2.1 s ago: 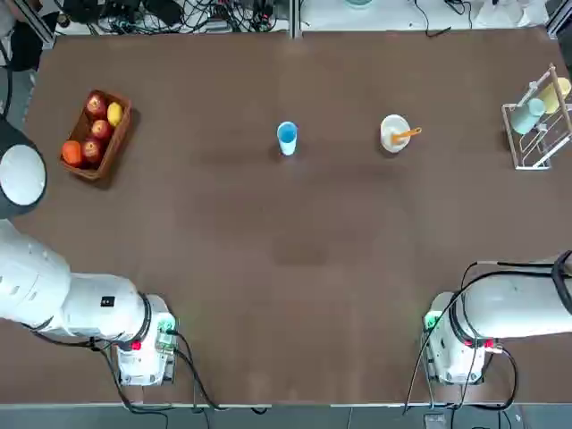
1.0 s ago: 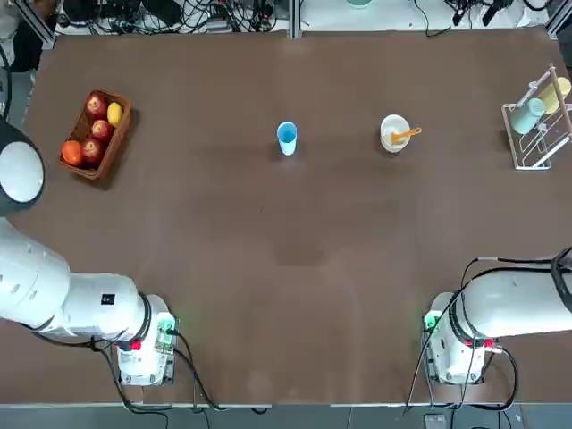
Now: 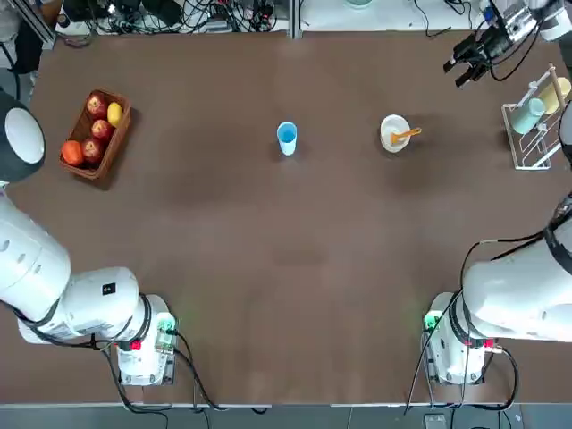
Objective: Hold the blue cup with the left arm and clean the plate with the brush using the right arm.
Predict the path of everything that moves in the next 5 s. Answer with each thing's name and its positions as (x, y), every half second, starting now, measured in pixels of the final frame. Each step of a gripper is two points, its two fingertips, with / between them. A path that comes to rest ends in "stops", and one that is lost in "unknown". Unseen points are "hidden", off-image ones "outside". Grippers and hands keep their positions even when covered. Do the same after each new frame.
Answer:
orange-handled brush: (404, 135) (404, 135) (404, 135) (404, 135) (404, 135) (404, 135) (404, 135) (404, 135) (404, 135) (403, 121) (403, 97)
left gripper: outside (154, 43)/(146, 59) (185, 77)/(177, 96) (214, 96)/(207, 119) (246, 111)/(239, 134) (263, 119)/(258, 142) (271, 117)/(267, 142) (274, 119)/(270, 144) (282, 124)/(280, 148) (286, 125)/(284, 149) (290, 126)/(287, 151)
right gripper: (445, 71)/(458, 85) (426, 102)/(434, 120) (419, 117)/(426, 133) (412, 127)/(419, 140) (411, 132)/(417, 145) (411, 132)/(416, 143) (409, 130)/(413, 141) (411, 131)/(415, 141) (412, 132)/(413, 138) (412, 116)/(414, 120) (414, 88)/(416, 92)

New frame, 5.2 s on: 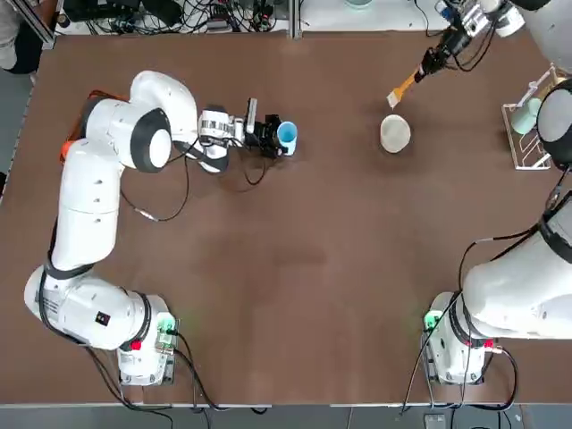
orange-handled brush: (403, 88) (367, 64) (323, 75) (302, 98) (288, 115) (287, 122) (287, 125) (287, 127) (287, 128) stops
right gripper: (415, 77)/(417, 80) (376, 50)/(380, 53) (327, 65)/(331, 68) (304, 88)/(307, 90) (287, 105)/(291, 106) (284, 112)/(288, 113) (284, 115)/(288, 116) (284, 117)/(288, 118) (284, 118)/(288, 119) stops

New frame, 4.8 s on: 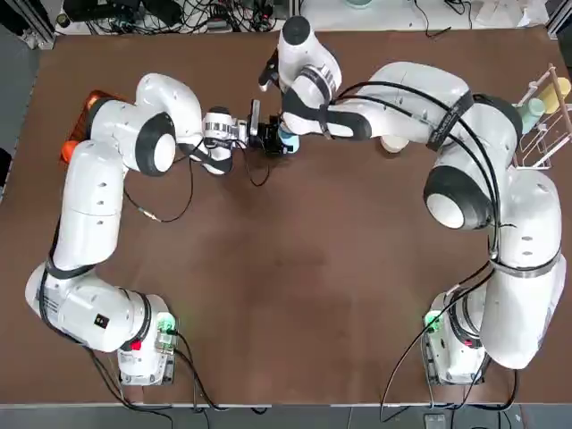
orange-handled brush: (289, 131) (288, 132) (287, 132) (288, 131) (289, 133) (288, 133) (289, 129) (294, 116) (309, 98) (337, 78) (362, 87)
right gripper: (287, 122)/(290, 122) (286, 123)/(290, 124) (285, 122)/(288, 123) (286, 122)/(290, 122) (287, 124)/(290, 125) (286, 124)/(290, 125) (288, 120)/(292, 121) (295, 107)/(298, 109) (313, 90)/(316, 93) (345, 72)/(348, 76) (372, 82)/(375, 86)

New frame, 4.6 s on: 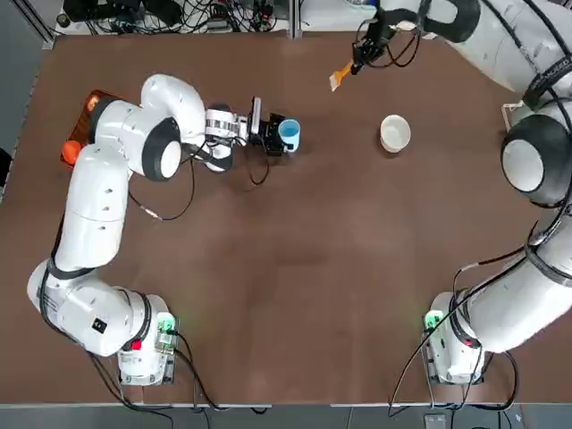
orange-handled brush: (342, 74) (367, 90) (392, 106) (403, 117) (404, 124) (405, 132) stops
left gripper: (295, 131)/(293, 147) (294, 129)/(291, 148) (293, 127)/(289, 150) (291, 126)/(287, 151) (289, 126)/(285, 151) (286, 126)/(283, 150) (278, 121)/(276, 146) (263, 111)/(261, 137) (236, 90)/(235, 116) (205, 71)/(207, 94) (179, 60)/(185, 81)
right gripper: (351, 69)/(354, 72) (377, 86)/(380, 90) (403, 102)/(406, 107) (414, 114)/(417, 118) (415, 122)/(417, 126) (415, 130)/(418, 134) (413, 131)/(416, 137) (411, 130)/(417, 137) (420, 124)/(430, 130) (431, 96)/(445, 96) (411, 65)/(435, 65)

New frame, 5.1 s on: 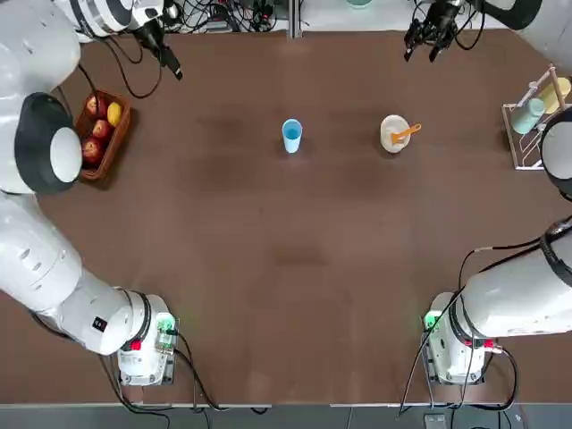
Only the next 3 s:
left gripper: (174, 58)/(181, 78) (162, 43)/(165, 61) outside outside outside outside outside
right gripper: (407, 60)/(432, 61) (433, 16)/(467, 13) (448, 11)/(480, 10) (463, 6)/(493, 7) (478, 1)/(506, 4) stops

